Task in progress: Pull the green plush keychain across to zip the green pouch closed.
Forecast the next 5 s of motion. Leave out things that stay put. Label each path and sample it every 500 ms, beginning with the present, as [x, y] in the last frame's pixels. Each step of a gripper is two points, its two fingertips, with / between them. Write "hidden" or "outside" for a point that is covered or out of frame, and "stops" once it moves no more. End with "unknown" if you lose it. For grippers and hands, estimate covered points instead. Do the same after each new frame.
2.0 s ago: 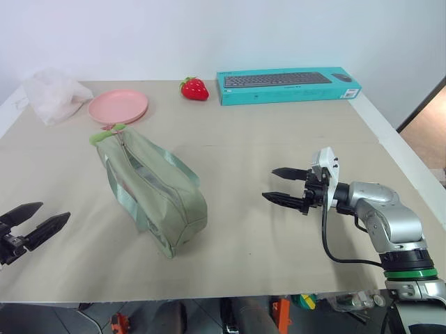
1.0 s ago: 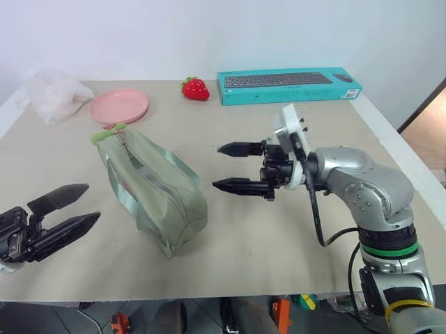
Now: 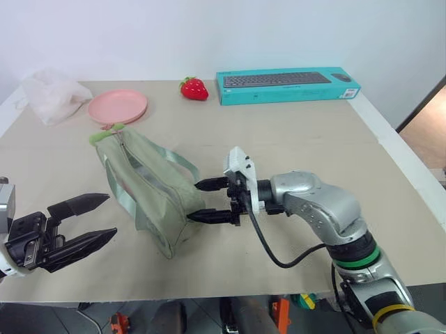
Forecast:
green zippered pouch: [154, 189] [148, 191] [172, 178] [166, 176] [174, 179] stops
green plush keychain: [107, 134] [95, 140] [107, 157] [103, 151] [114, 147] [114, 147] [115, 147] [114, 147] [113, 148] [112, 148] [109, 154]
left gripper: [110, 196]/[117, 229] [108, 196]/[116, 230] [97, 183]/[105, 212] [95, 176]/[104, 205] [100, 169]/[107, 198] [100, 173]/[107, 201] [98, 177]/[105, 203] [96, 179]/[103, 204] [94, 181]/[101, 206] [92, 183]/[100, 207] [97, 178]/[102, 194]
right gripper: [194, 185]/[187, 216] [197, 198]/[192, 205] [231, 160]/[228, 168] [223, 157]/[221, 164] [231, 161]/[229, 169] [230, 152]/[229, 174] [240, 134]/[238, 168] [234, 148]/[228, 179] [228, 163]/[218, 191] [223, 177]/[210, 194] [225, 176]/[214, 190]

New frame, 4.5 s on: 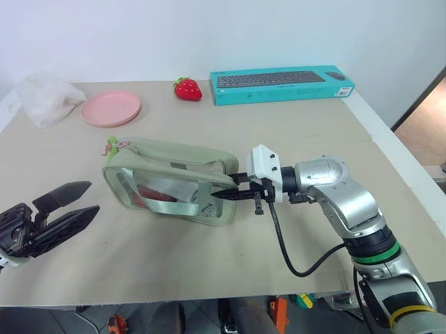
green plush keychain: [112, 148] [109, 154] [106, 161] [105, 164] [105, 161] [149, 129] [158, 142] [158, 145] [157, 146] [158, 144] [161, 145]
left gripper: [92, 183]/[100, 207] [97, 178]/[102, 194] [101, 173]/[105, 181] [106, 173]/[109, 176] [106, 169]/[108, 173] [142, 127]/[144, 130] [128, 115]/[130, 117] [96, 149]/[102, 155] [105, 173]/[112, 177] [115, 177]/[118, 179] [119, 178]/[121, 180]
right gripper: [223, 177]/[210, 194] [225, 176]/[214, 190] [227, 174]/[218, 187] [229, 173]/[222, 184] [229, 173]/[222, 184] [229, 172]/[221, 184] [228, 171]/[220, 183] [227, 172]/[219, 183] [226, 172]/[219, 184] [229, 170]/[220, 186] [232, 135]/[230, 170]

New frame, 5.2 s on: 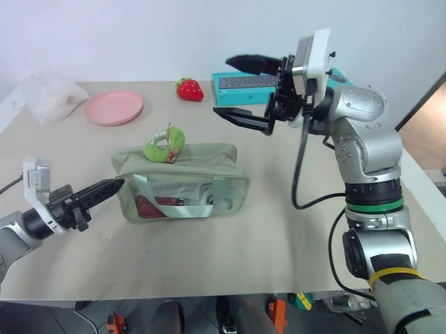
right gripper: [225, 61]/[213, 109] [191, 101]/[191, 145] [168, 126]/[177, 167] [163, 129]/[174, 167] [158, 131]/[170, 167] [158, 133]/[170, 167] [161, 131]/[172, 166] [164, 124]/[175, 162] [166, 117]/[176, 157] stops

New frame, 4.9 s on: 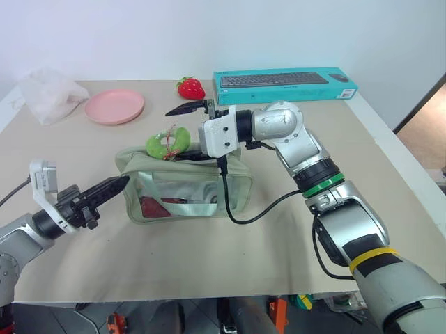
right gripper: [165, 115]/[174, 156] [167, 118]/[176, 157] [168, 121]/[177, 159] [168, 124]/[177, 162] [170, 120]/[178, 159] [171, 110]/[178, 151] [177, 111]/[183, 151] [183, 106]/[188, 146] [174, 107]/[181, 145] [175, 111]/[182, 147] [185, 114]/[183, 139]

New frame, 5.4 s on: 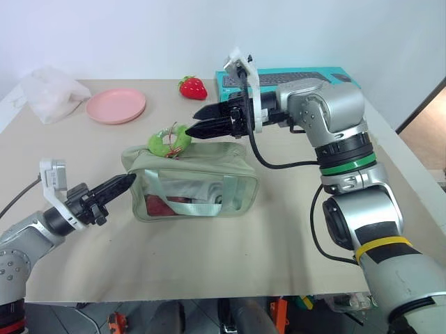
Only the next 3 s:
green zippered pouch: [190, 181] [190, 181] [191, 181] [198, 181] [200, 181] [198, 181] [195, 181]
green plush keychain: [170, 141] [169, 141] [170, 141] [234, 130] [295, 148] [273, 182] [264, 197]
left gripper: [135, 173]/[137, 175] [135, 173]/[137, 175] [136, 173]/[138, 175] [141, 174]/[143, 176] [143, 174]/[145, 176] [142, 173]/[144, 175] [121, 174]/[128, 175]
right gripper: [192, 117]/[185, 132] [186, 125]/[174, 140] [182, 131]/[177, 137] [251, 125]/[246, 131] [305, 144]/[300, 150] [273, 175]/[268, 186] [302, 150]/[290, 164]

